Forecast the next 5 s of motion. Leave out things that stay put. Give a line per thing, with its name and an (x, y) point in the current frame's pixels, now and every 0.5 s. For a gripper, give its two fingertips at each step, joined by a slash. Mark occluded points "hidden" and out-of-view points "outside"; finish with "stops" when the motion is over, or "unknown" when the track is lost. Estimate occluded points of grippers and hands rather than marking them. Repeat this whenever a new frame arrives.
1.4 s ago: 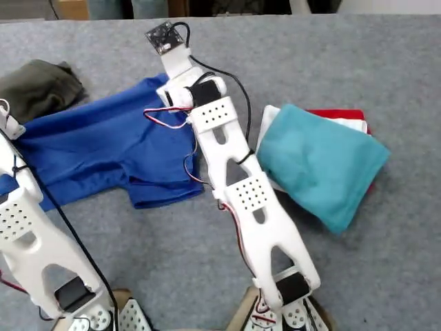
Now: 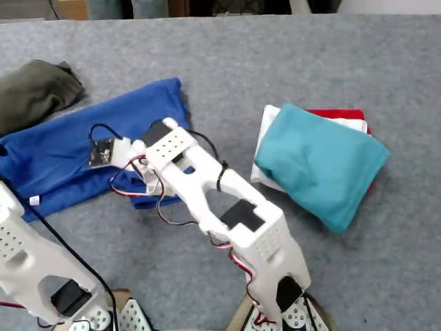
blue shirt: (98, 150) (98, 150) (98, 150) (98, 150) (98, 150) (97, 150) (96, 150) (95, 150) (77, 146) stops
right gripper: (160, 193)/(164, 177) (162, 191)/(166, 176) (165, 189)/(167, 175) (168, 188)/(170, 174) (171, 193)/(172, 178) (164, 199)/(165, 188) (158, 202)/(159, 194) (156, 192)/(157, 185) (135, 138)/(136, 131) (138, 140)/(140, 133) (141, 142)/(144, 135)

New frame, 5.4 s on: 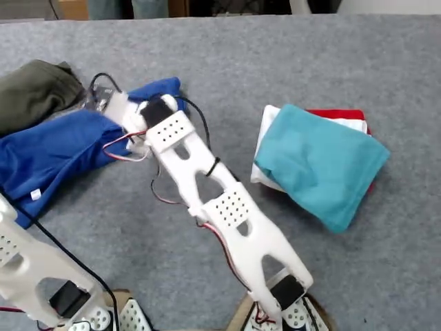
blue shirt: (74, 143) (74, 143) (74, 143) (74, 143) (74, 144) (73, 146) (89, 138) (109, 129) (116, 127) (122, 125) (126, 124)
left gripper: outside outside outside (3, 197)/(17, 173) (6, 197)/(15, 183) (4, 201)/(8, 197) (48, 141)/(53, 138) (105, 114)/(112, 113) (83, 121)/(91, 117) (60, 128)/(70, 122) (29, 125)/(43, 119)
right gripper: (143, 143)/(147, 137) (137, 137)/(142, 131) (130, 131)/(136, 124) (124, 126)/(130, 118) (131, 121)/(139, 112) (146, 108)/(156, 98) (202, 79)/(213, 72) (226, 77)/(238, 71) (197, 94)/(207, 87) (168, 111)/(177, 104) (150, 106)/(159, 99)

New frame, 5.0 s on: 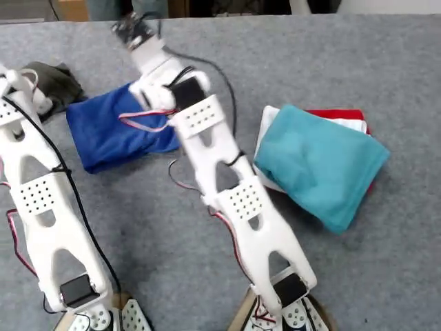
blue shirt: (126, 124) (134, 123) (102, 130) (103, 131) (103, 131) (105, 132) (109, 131) (146, 123) (230, 104) (283, 114) (298, 141)
left gripper: (29, 125)/(43, 119) (87, 129)/(95, 126) (53, 143)/(59, 139) (51, 144)/(61, 138) (49, 145)/(64, 137) (52, 144)/(66, 136) (62, 140)/(71, 135) (58, 131)/(68, 123) (35, 119)/(55, 102) (26, 114)/(50, 94) (10, 131)/(32, 108)
right gripper: (150, 106)/(159, 99) (203, 77)/(214, 72) (196, 83)/(207, 78) (172, 104)/(186, 96) (147, 125)/(164, 115) (135, 136)/(152, 126) (142, 131)/(152, 126) (172, 119)/(179, 116) (240, 94)/(247, 94) (316, 114)/(322, 115) (336, 143)/(343, 145)

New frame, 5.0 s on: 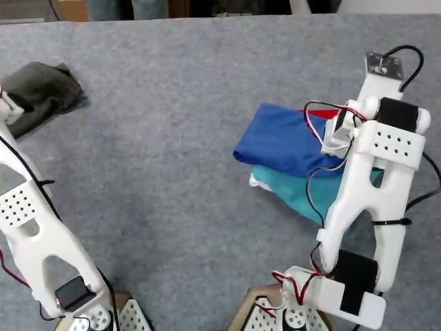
blue shirt: (298, 141) (302, 152) stops
olive green shirt: (34, 99) (36, 99) (66, 120) (89, 147) (81, 191) (78, 192) (69, 193) (61, 194) (23, 228) (25, 231) (59, 199)
left gripper: (10, 131)/(32, 108) (17, 136)/(23, 130) (46, 139)/(53, 134) (63, 163)/(72, 158) (35, 254)/(51, 242) (25, 251)/(38, 244) (40, 215)/(51, 209) (55, 179)/(63, 174) (9, 234)/(15, 229) (2, 239)/(8, 232) (52, 183)/(59, 178)
right gripper: (336, 143)/(343, 145) (335, 133)/(354, 138) (324, 126)/(342, 130) (303, 121)/(320, 123) (230, 126)/(246, 122) (152, 144)/(166, 135) (190, 120)/(204, 114) (227, 97)/(242, 92) (134, 155)/(148, 145) (128, 161)/(141, 150) (181, 115)/(194, 108)

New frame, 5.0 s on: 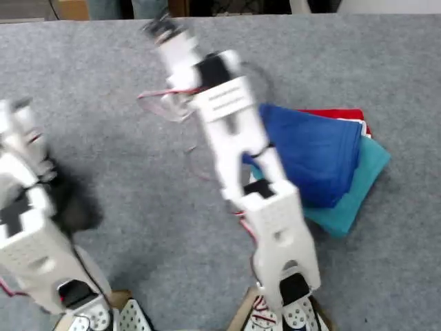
olive green shirt: (59, 199) (134, 150) (117, 178) (116, 178) (123, 172) (136, 162) (143, 163) (145, 164) (144, 163) (143, 166) (142, 166)
left gripper: (52, 183)/(59, 178) (131, 143)/(138, 144) (56, 203)/(84, 179) (51, 208)/(64, 195) (53, 204)/(63, 194) (61, 194)/(74, 182) (83, 188)/(98, 177) (92, 196)/(100, 193) (99, 203)/(106, 203) (123, 212)/(129, 213) (120, 214)/(127, 215)
right gripper: (181, 115)/(194, 108) (260, 81)/(276, 79) (176, 123)/(192, 114) (145, 153)/(161, 144) (140, 148)/(154, 139) (152, 118)/(163, 112) (152, 117)/(165, 109) (178, 135)/(196, 126) (238, 157)/(257, 152) (265, 211)/(281, 208) (271, 232)/(283, 231)

